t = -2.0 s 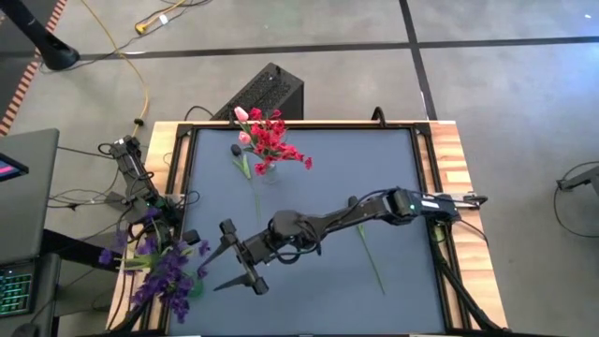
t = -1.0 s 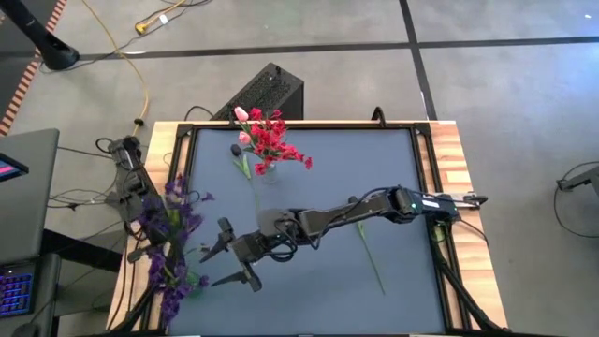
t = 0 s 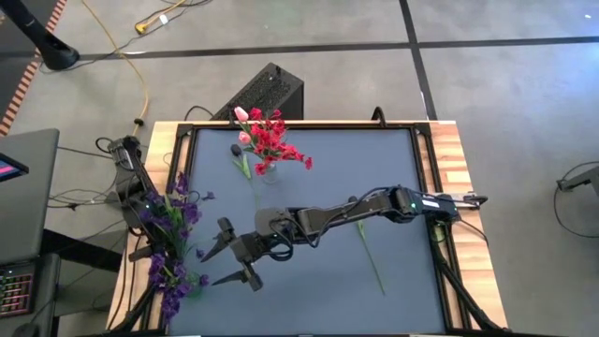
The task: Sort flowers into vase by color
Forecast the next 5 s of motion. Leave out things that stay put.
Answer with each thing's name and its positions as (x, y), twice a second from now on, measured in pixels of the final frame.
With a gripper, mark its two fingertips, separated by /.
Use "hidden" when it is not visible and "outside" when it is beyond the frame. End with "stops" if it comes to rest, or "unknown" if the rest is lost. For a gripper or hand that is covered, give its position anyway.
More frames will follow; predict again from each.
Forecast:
purple flower bunch: (178, 223) (178, 223) (178, 222) (182, 223) (189, 227) (197, 230) stops
black tulip: (364, 240) (364, 240) (364, 240) (364, 240) (364, 240) (364, 240) (364, 240) (361, 240) (348, 243) (336, 245) (326, 247)
robot's left gripper: (177, 267)/(171, 271) (173, 261)/(169, 264) (177, 248)/(174, 251) (196, 222)/(195, 225) (206, 215)/(206, 218) (212, 211)/(212, 214) stops
robot's right gripper: (213, 283)/(202, 260) (212, 282)/(202, 259) (216, 281)/(206, 259) (269, 249)/(266, 226) (332, 232)/(338, 212) (354, 221)/(366, 209) (359, 238)/(371, 227) (360, 247)/(369, 239) (351, 241)/(352, 241) (317, 247)/(317, 247) (323, 253)/(327, 248)

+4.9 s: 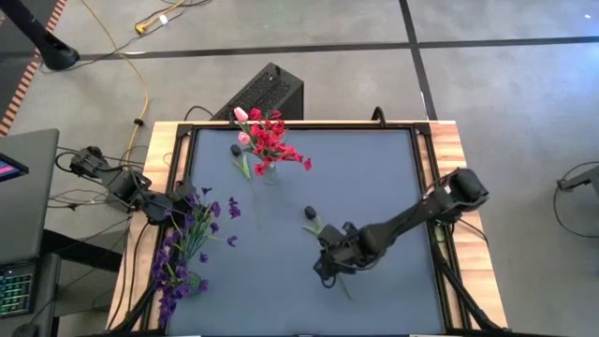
black tulip: (326, 247) (326, 247) (306, 270) (286, 293) (268, 312) (242, 314) (232, 318) (236, 319) (218, 292) (214, 199) (216, 135)
robot's left gripper: (211, 213)/(211, 216) (211, 213)/(211, 216) (211, 213)/(211, 217) (211, 213)/(211, 216) (212, 210)/(212, 213) (204, 196)/(204, 200) (201, 186)/(202, 189) (203, 189)/(203, 193) (178, 150)/(179, 154) (165, 161)/(163, 166) (186, 151)/(187, 164)
robot's right gripper: (321, 252)/(324, 248) (324, 252)/(332, 243) (327, 254)/(329, 251) (301, 254)/(301, 254) (267, 300)/(267, 300) (231, 302)/(231, 302) (217, 301)/(217, 301) (217, 300)/(217, 299) (207, 285)/(207, 285) (224, 181)/(224, 181) (213, 143)/(213, 143)

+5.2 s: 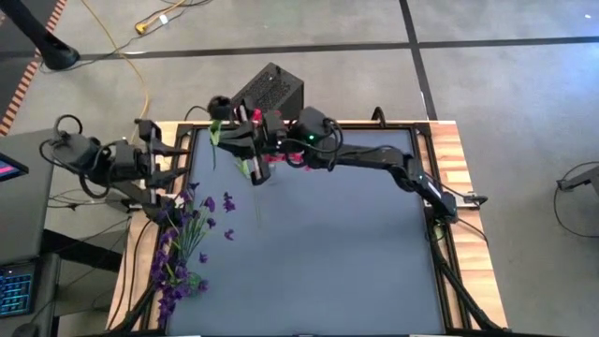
black tulip: (216, 129) (216, 137) (215, 141) (215, 137) (213, 139) (213, 143) (186, 154) (137, 179) (107, 203) (106, 218) (105, 222)
robot's left gripper: (192, 154)/(193, 168) (215, 156)/(216, 172) (221, 156)/(221, 171) (219, 161)/(219, 172) (219, 158)/(219, 169) (222, 164)/(222, 166) (205, 158)/(205, 158) (140, 184)/(140, 184) (143, 228)/(143, 228) (136, 235)/(136, 235) (139, 246)/(139, 246)
robot's right gripper: (214, 140)/(214, 140) (213, 145)/(213, 145) (213, 154)/(213, 154) (213, 149)/(213, 149) (212, 152)/(212, 152) (212, 154)/(212, 153) (222, 162)/(216, 148) (293, 183)/(288, 167) (337, 198)/(334, 184) (353, 202)/(352, 190) (352, 200)/(352, 191)

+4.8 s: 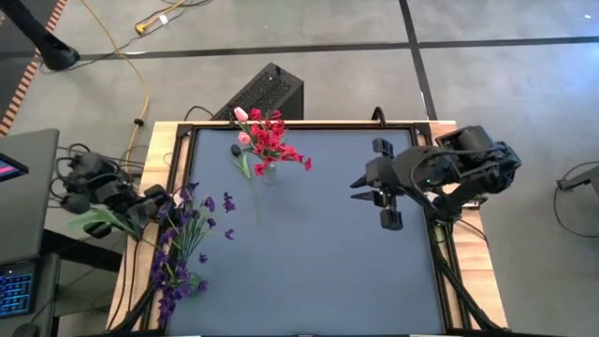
purple flower bunch: (194, 227) (194, 227) (194, 227) (194, 227) (195, 228) (199, 231) (203, 236) stops
black tulip: (103, 219) (107, 226) (111, 234) (113, 242) (119, 249) (128, 258) (143, 272) (156, 280) (167, 282) (168, 285) (167, 288)
robot's left gripper: (138, 241)/(138, 241) (145, 250)/(145, 250) (141, 255)/(141, 255) (143, 264)/(143, 264) (148, 272)/(148, 272) (155, 279)/(155, 279) (165, 286)/(165, 286) (165, 285)/(162, 287) (176, 280)/(168, 283) (171, 270)/(163, 274) (167, 245)/(161, 249)
robot's right gripper: (352, 198)/(351, 189) (351, 197)/(351, 188) (351, 196)/(351, 187) (347, 188)/(348, 180) (347, 186)/(348, 178) (347, 186)/(348, 178) (345, 186)/(347, 178) (346, 187)/(347, 178) (344, 187)/(345, 178) (341, 191)/(342, 182) (340, 193)/(341, 184)

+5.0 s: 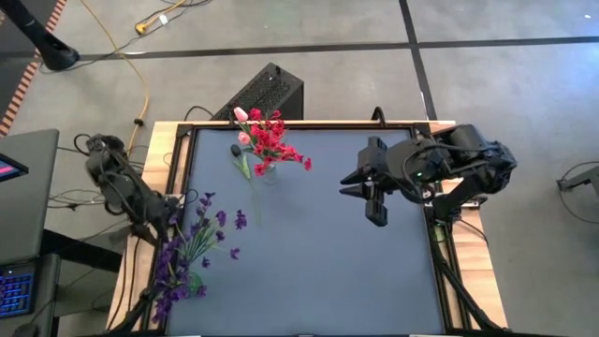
black tulip: (248, 179) (248, 179) (248, 179) (248, 179) (248, 179) (248, 178) (247, 178) (256, 190) (258, 193) (258, 193) (252, 198)
robot's left gripper: (167, 245)/(161, 249) (181, 202)/(178, 208) (184, 197)/(181, 204) (184, 198)/(180, 205) (181, 203)/(177, 210) (183, 200)/(179, 207) (186, 194)/(183, 200) (189, 191)/(187, 198) stops
robot's right gripper: (340, 193)/(341, 184) (328, 215)/(329, 207) (290, 250)/(292, 242) (266, 261)/(268, 255) (249, 222)/(254, 218) (249, 210)/(254, 207) (253, 217)/(256, 214) (269, 236)/(269, 236) (273, 241)/(273, 240) (261, 216)/(267, 210) (261, 219)/(272, 210)

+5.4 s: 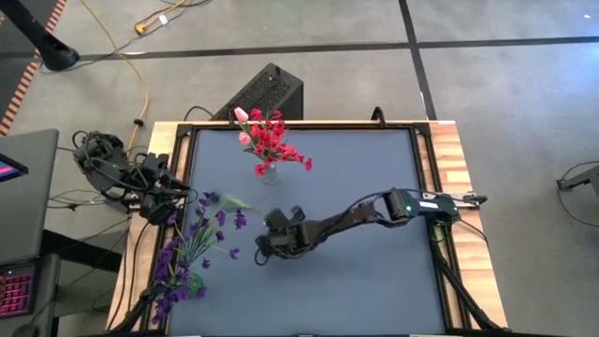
black tulip: (243, 206) (256, 211) (271, 209) (269, 213) (250, 194) (221, 157) (197, 155) (175, 161) (156, 168) (150, 178) (147, 183)
robot's left gripper: (190, 190)/(189, 196) (189, 193)/(187, 199) (191, 194)/(189, 200) (194, 198)/(192, 204) (194, 198)/(192, 205) (187, 161)/(188, 168) (165, 155)/(163, 164) (182, 175)/(182, 185) (196, 176)/(195, 186) (204, 179)/(204, 189) (203, 184)/(203, 189)
robot's right gripper: (275, 229)/(275, 229) (281, 232)/(281, 232) (302, 227)/(302, 227) (305, 240)/(305, 240) (327, 209)/(327, 209) (283, 173)/(283, 173) (243, 159)/(243, 159) (221, 165)/(221, 165) (217, 177)/(217, 177) (216, 184)/(216, 184) (216, 184)/(216, 184)

